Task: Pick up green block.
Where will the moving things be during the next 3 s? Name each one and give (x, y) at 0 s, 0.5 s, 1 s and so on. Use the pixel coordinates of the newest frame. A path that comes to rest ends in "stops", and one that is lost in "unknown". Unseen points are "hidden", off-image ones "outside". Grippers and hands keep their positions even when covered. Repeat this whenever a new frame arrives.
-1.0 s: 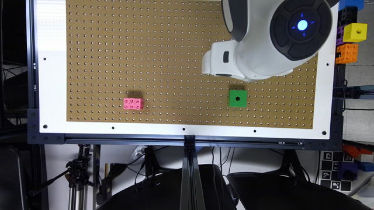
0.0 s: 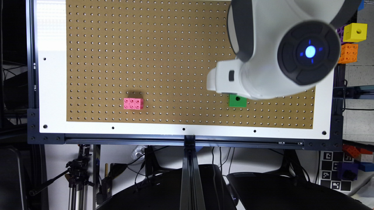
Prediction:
gripper: (237, 89) (240, 98) stops

